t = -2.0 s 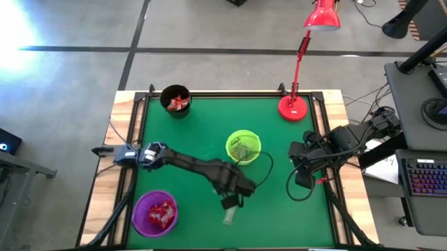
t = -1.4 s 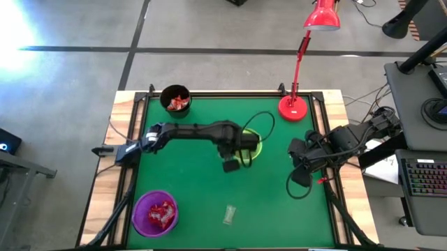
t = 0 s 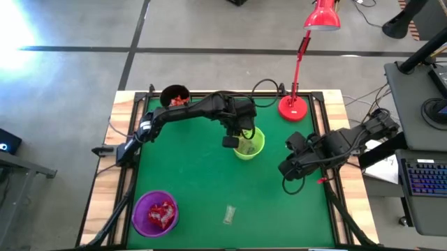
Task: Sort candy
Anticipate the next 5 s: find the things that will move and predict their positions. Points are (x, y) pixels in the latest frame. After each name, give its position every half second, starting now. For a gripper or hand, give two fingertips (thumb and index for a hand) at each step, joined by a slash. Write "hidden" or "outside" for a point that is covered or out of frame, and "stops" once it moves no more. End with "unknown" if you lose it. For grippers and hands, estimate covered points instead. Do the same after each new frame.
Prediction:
robot's left gripper: (240, 128)/(239, 131) (228, 136)/(227, 141) (225, 153)/(224, 159) (222, 148)/(222, 154) (220, 145)/(219, 152) stops
robot's right gripper: (288, 160)/(292, 156) (285, 161)/(288, 156) (283, 162)/(286, 157) (285, 166)/(293, 160) (297, 161)/(306, 159) (294, 161)/(303, 162) (294, 164)/(303, 165) (295, 167)/(300, 168) (295, 169)/(295, 169) (283, 156)/(283, 156) (269, 139)/(269, 139)

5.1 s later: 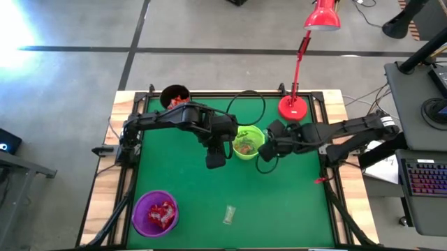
robot's left gripper: (219, 146)/(220, 152) (218, 144)/(219, 149) (217, 142)/(218, 148) (217, 143)/(218, 149) (215, 155)/(217, 160) (208, 168)/(212, 172) (219, 184)/(224, 186) (223, 197)/(228, 199) (228, 212)/(233, 215) (223, 214)/(227, 216) (224, 201)/(224, 201)
robot's right gripper: (268, 137)/(269, 137) (253, 137)/(254, 136) (244, 142)/(246, 139) (252, 140)/(254, 135) (272, 139)/(273, 134) (282, 135)/(284, 130) (287, 133)/(289, 128) stops

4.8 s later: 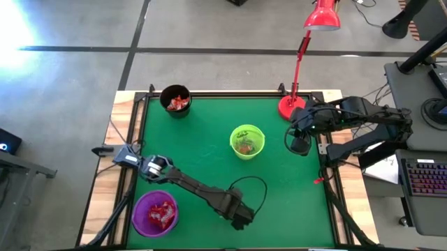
robot's left gripper: (226, 210)/(227, 210) (225, 186)/(225, 186) (232, 161)/(232, 161) (240, 141)/(240, 141) (242, 140)/(242, 140) (241, 134)/(242, 139) (240, 127)/(240, 134) (215, 114)/(215, 121) (193, 115)/(194, 121) (182, 123)/(182, 129) (179, 132)/(180, 138)
robot's right gripper: (289, 134)/(291, 129) (293, 134)/(295, 130) (297, 132)/(299, 128) (297, 132)/(299, 128) (296, 132)/(298, 128) (295, 127)/(298, 124) (289, 123)/(292, 120) (292, 125)/(294, 122) (282, 137)/(283, 134) (280, 145)/(280, 141) (282, 145)/(282, 141)

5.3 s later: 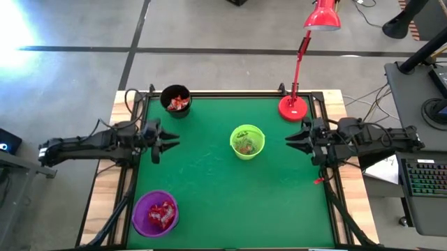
robot's right gripper: (284, 144)/(283, 140) (286, 143)/(285, 140) (289, 142)/(288, 138) (288, 145)/(287, 142) (288, 144)/(287, 141) (302, 141)/(300, 137) (310, 141)/(309, 137) (312, 139)/(310, 135) (292, 142)/(291, 137) (283, 152)/(282, 148) (282, 154)/(281, 150)

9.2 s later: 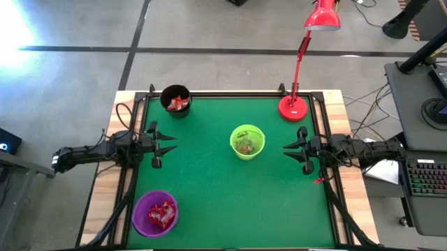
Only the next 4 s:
gloved human hand: outside outside outside outside outside outside (414, 227)/(412, 212) (404, 220)/(399, 202) (404, 220)/(398, 202)

